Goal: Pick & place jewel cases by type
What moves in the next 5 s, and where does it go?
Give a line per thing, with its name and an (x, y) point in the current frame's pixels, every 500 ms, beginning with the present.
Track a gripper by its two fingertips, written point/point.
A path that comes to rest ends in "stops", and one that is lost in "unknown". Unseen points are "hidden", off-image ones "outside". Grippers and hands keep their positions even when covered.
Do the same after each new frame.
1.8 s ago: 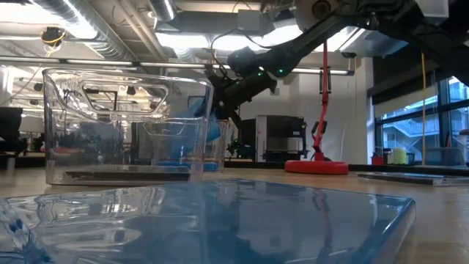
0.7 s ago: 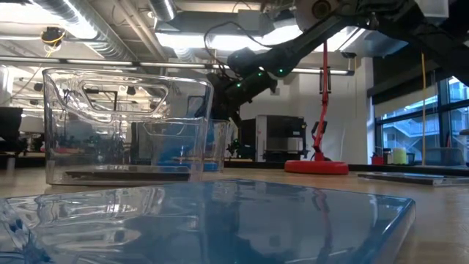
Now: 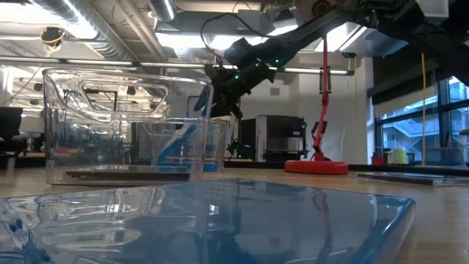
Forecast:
blue jewel case: (186, 144) (186, 147) (187, 160) stops
robot's left gripper: outside outside outside outside outside (362, 63)/(374, 54) (357, 110)/(370, 103) (351, 112)/(379, 96) (357, 110)/(387, 92) (343, 123)/(373, 111) (325, 141)/(355, 134)
robot's right gripper: (194, 110)/(200, 117) (208, 110)/(216, 115) (242, 82)/(248, 89) (289, 44)/(291, 54) (355, 86)/(363, 92) (375, 125)/(389, 127) (375, 126)/(388, 127) (377, 127)/(393, 129) (388, 147)/(410, 151) (403, 175)/(428, 181) (388, 172)/(413, 181)

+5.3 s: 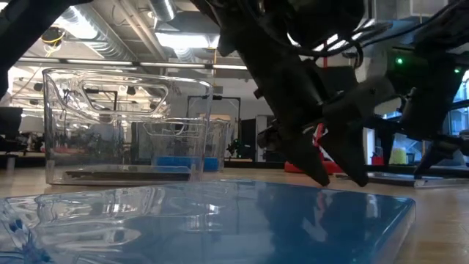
clear jewel case with brown insert: (402, 180) (392, 182) (385, 184) (388, 185) (388, 185) (388, 185) (388, 185) (388, 185) (391, 185) (396, 186) (401, 186)
robot's left gripper: (328, 184)/(363, 183) (322, 190)/(356, 192) (299, 193)/(328, 200) (289, 196)/(307, 208) (290, 192)/(304, 208) (289, 167)/(292, 190) (289, 160)/(293, 184) (319, 158)/(315, 187) (330, 161)/(326, 190) (333, 162)/(332, 190) (329, 165)/(327, 193)
robot's right gripper: (387, 175)/(412, 184) (366, 179)/(395, 187) (368, 176)/(400, 183) (378, 177)/(412, 184) (377, 140)/(405, 146) (404, 143)/(414, 153) (398, 148)/(413, 167) (403, 169)/(420, 189) (401, 166)/(418, 187) (398, 162)/(414, 184) (416, 159)/(428, 183)

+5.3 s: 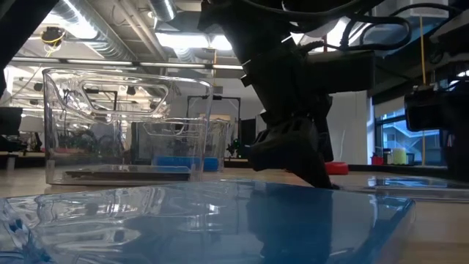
clear jewel case with brown insert: (405, 187) (406, 187) (408, 185) (410, 172) (421, 140) (431, 135) (437, 132) (437, 129) (443, 123) (432, 103) (421, 84)
robot's left gripper: (329, 165)/(326, 193) (325, 166)/(330, 192) (339, 156)/(352, 178) (345, 141)/(362, 163) (368, 88)/(389, 105) (390, 76)/(412, 94) (400, 88)/(392, 120) (405, 86)/(394, 113) (417, 89)/(413, 97) (410, 85)/(408, 90) (416, 64)/(415, 68)
robot's right gripper: (454, 158)/(457, 184) (457, 170)/(458, 194) (458, 174)/(467, 199) (462, 176)/outside (462, 175)/outside (465, 170)/outside outside outside (459, 165)/(466, 192) (458, 164)/(464, 191) (410, 111)/(410, 141)

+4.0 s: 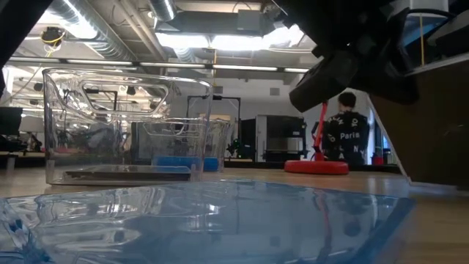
clear jewel case with brown insert: (443, 123) (432, 103) (421, 84) (391, 65) (333, 48) (299, 23) hidden hidden hidden hidden hidden
robot's left gripper: (417, 89)/(413, 97) (410, 85)/(408, 90) (416, 64)/(415, 68) (396, 79)/(395, 83) (339, 49)/(338, 52) outside outside outside outside outside outside
robot's right gripper: (459, 165)/(466, 192) (458, 164)/(464, 191) (410, 111)/(410, 141) (364, 28)/(356, 56) outside/(361, 7) (366, 7)/(356, 32) (363, 26)/(355, 50) (373, 6)/(360, 36) outside outside outside

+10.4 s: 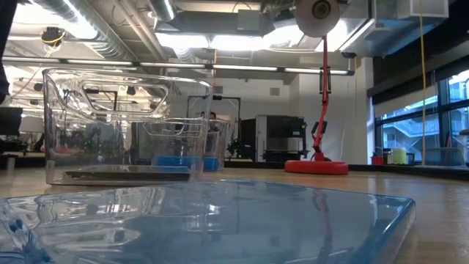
clear jewel case with brown insert: hidden hidden (181, 46) (163, 96) (151, 126) (148, 126) (147, 150) (147, 166) stops
clear plastic bin: (127, 126) (127, 126) (127, 126) (130, 126) (131, 126) (131, 126) (141, 127) (149, 127) stops
robot's right gripper: outside outside (204, 41)/(205, 45) (188, 97)/(190, 101) (177, 92)/(180, 97) (175, 83)/(183, 99) (189, 87)/(196, 104) (214, 81)/(220, 92) (294, 65)/(294, 73) (323, 72)/(324, 85) (328, 56)/(337, 78)

